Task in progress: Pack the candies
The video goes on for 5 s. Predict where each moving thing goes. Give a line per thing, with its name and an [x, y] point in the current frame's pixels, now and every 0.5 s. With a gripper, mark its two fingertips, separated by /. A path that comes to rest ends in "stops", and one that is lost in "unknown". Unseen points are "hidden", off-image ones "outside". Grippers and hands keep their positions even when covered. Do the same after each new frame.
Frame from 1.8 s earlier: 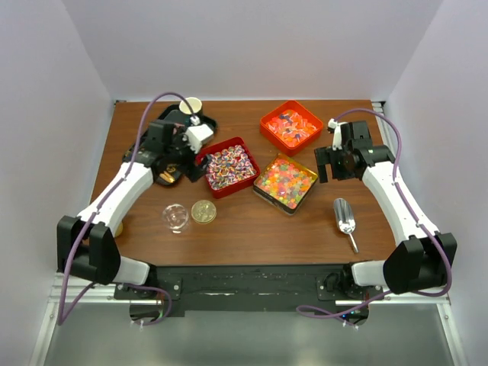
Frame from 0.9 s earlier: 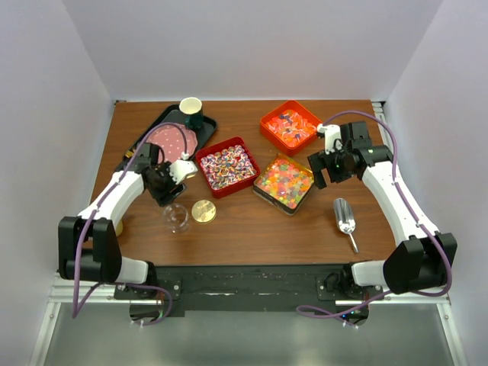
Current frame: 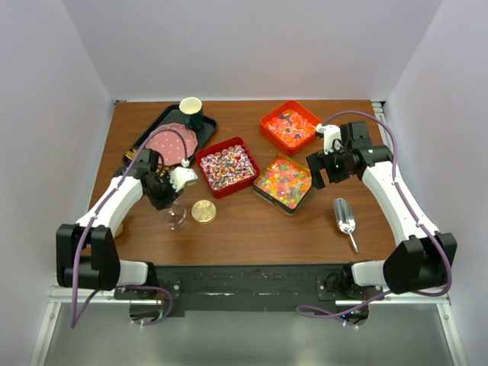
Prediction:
clear glass jar: [175, 217] [176, 223] [203, 216] [229, 216] [239, 229] [243, 236] stops
robot's left gripper: [168, 202]/[170, 206] [173, 212]/[173, 212] [197, 208]/[197, 208] [238, 198]/[238, 198] [236, 214]/[236, 214] [245, 223]/[246, 229] [250, 187]/[255, 198] [297, 154]/[305, 167] [334, 188]/[341, 199] [333, 191]/[340, 202] [338, 202]/[340, 207]
robot's right gripper: [313, 184]/[336, 174] [312, 184]/[335, 174] [312, 184]/[335, 174] [312, 176]/[334, 166] [313, 173]/[335, 164] [319, 187]/[343, 177] [335, 201]/[359, 191] [361, 184]/[389, 183] [361, 183]/[391, 183] [359, 185]/[388, 185] [356, 186]/[385, 185]

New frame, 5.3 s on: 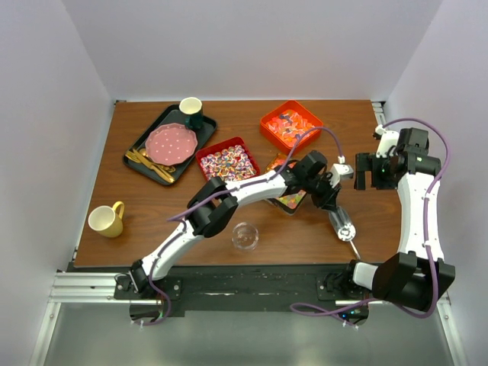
metal scoop: [344, 228] [331, 211] [296, 171] [270, 155] [269, 164] [268, 163] [267, 160] [265, 162] [266, 162] [278, 162] [297, 164]
robot's left gripper: [336, 209]/[337, 211] [333, 209]/[333, 209] [277, 152]/[277, 152] [254, 147]/[254, 147] [253, 155]/[253, 155] [252, 154]/[252, 154] [252, 149]/[252, 149] [252, 153]/[252, 153] [251, 154]/[252, 154] [234, 153]/[239, 154] [237, 180]/[237, 180]
robot's right gripper: [355, 186]/[384, 185] [353, 185]/[380, 184] [324, 163]/[344, 148] [285, 164]/[293, 143] [281, 161]/[285, 142] [280, 171]/[284, 153] [279, 176]/[282, 161] [280, 175]/[283, 163] [283, 168]/[284, 167] [296, 163]/[297, 161] [318, 159]/[317, 157]

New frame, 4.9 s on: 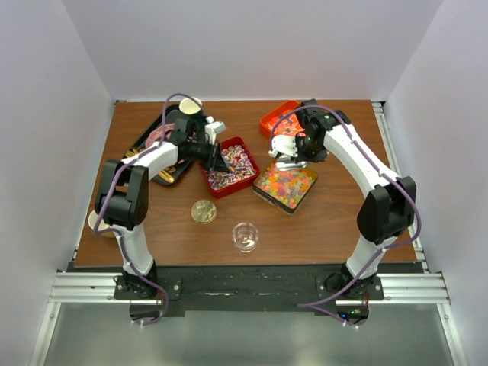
metal scoop: [294, 163] [303, 165] [302, 169] [301, 174] [288, 182] [281, 186] [280, 186] [282, 182] [286, 183] [278, 205] [269, 216]
robot's left gripper: [230, 171]/[230, 171] [243, 191]/[243, 191] [250, 189]/[250, 189] [253, 187]/[253, 187] [254, 187]/[254, 187] [253, 187]/[253, 187] [244, 193]/[245, 194] [227, 182]/[229, 184] [214, 173]/[219, 177] [189, 170]/[198, 175] [168, 173]/[180, 177]
robot's right gripper: [314, 160]/[314, 158] [324, 156]/[323, 154] [320, 158]/[319, 156] [321, 166]/[321, 165] [306, 178]/[306, 176] [293, 195]/[294, 194] [293, 199]/[294, 197] [295, 195]/[296, 194] [300, 183]/[301, 182] [297, 207]/[296, 205] [294, 208]/[293, 206]

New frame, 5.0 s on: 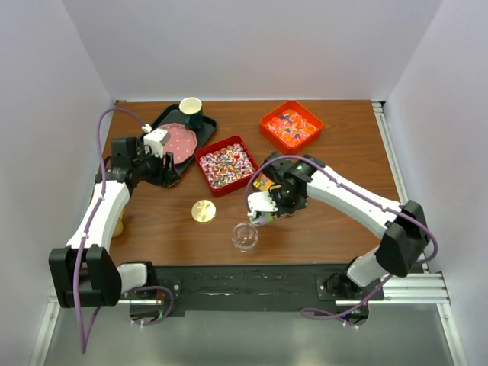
metal scoop: [269, 216] [256, 226] [251, 223] [238, 202] [230, 186] [280, 175] [293, 169] [300, 171] [299, 179] [288, 190] [277, 196]
robot's left gripper: [168, 173]/[179, 177] [163, 169]/[176, 173] [167, 169]/[179, 172] [213, 184]/[213, 184] [220, 181]/[220, 181] [238, 194]/[238, 194] [255, 199]/[255, 199] [258, 201]/[258, 201] [262, 203]/[262, 203] [263, 204]/[263, 204] [258, 205]/[258, 205]
robot's right gripper: [293, 207]/[293, 205] [284, 207]/[283, 205] [286, 204]/[285, 202] [269, 194]/[269, 192] [250, 185]/[250, 182] [313, 158]/[312, 156] [319, 144]/[318, 143] [324, 147]/[323, 146] [326, 162]/[325, 161] [308, 182]/[307, 181] [297, 203]/[297, 202]

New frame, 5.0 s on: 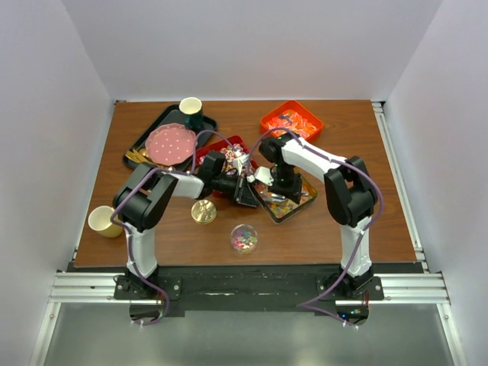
metal scoop: [278, 196] [273, 196] [278, 188] [273, 200] [266, 222] [251, 234] [247, 210] [308, 158] [341, 157] stops
gold tin of colourful gummies: [284, 192] [278, 194] [278, 194] [278, 194] [278, 194] [278, 194] [278, 194] [278, 194] [278, 194] [287, 195] [300, 197]
robot's left gripper: [258, 205]/[258, 205] [242, 210]/[242, 210] [218, 200]/[218, 200] [194, 191]/[195, 192] [189, 188]/[191, 189] [189, 187]/[192, 188] [208, 182]/[211, 184] [255, 190]/[255, 190] [284, 198]/[284, 198] [319, 195]/[319, 195] [310, 192]/[312, 197]
robot's right gripper: [297, 202]/[298, 201] [290, 206]/[290, 204] [296, 199]/[296, 197] [296, 205]/[296, 203] [295, 212]/[294, 210] [282, 209]/[281, 208] [282, 196]/[282, 194] [332, 166]/[333, 164] [360, 173]/[361, 171] [363, 181]/[364, 180] [361, 174]/[363, 172]

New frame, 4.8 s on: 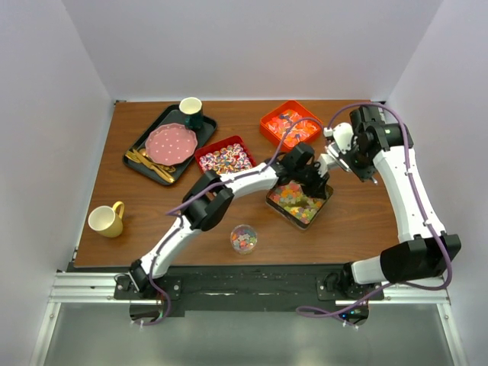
metal scoop: [345, 160] [343, 151] [339, 145] [335, 142] [334, 140] [331, 143] [313, 164] [285, 172] [265, 178] stops
gold tin of colourful gummies: [300, 197] [300, 197] [300, 197] [300, 197] [300, 197] [313, 196] stops
red tin of swirl lollipops: [226, 165] [226, 165] [228, 166] [229, 166] [236, 178] [256, 196] stops
robot's left gripper: [325, 194]/[326, 197] [268, 158]/[272, 168] [240, 174]/[244, 184] [241, 183]/[241, 183] [238, 197]/[238, 197] [262, 218]/[262, 220] [243, 170]/[248, 179] [250, 172]/[251, 174] [251, 171]/[251, 171] [251, 175]/[251, 175] [251, 176]/[251, 176]
robot's right gripper: [363, 178]/[364, 177] [361, 169]/[362, 168] [355, 163]/[357, 162] [352, 161]/[353, 160] [351, 161]/[352, 159] [349, 159]/[351, 158] [330, 180]/[331, 178] [297, 181]/[298, 179] [288, 181]/[288, 179] [290, 185]/[293, 167] [287, 190]/[289, 177]

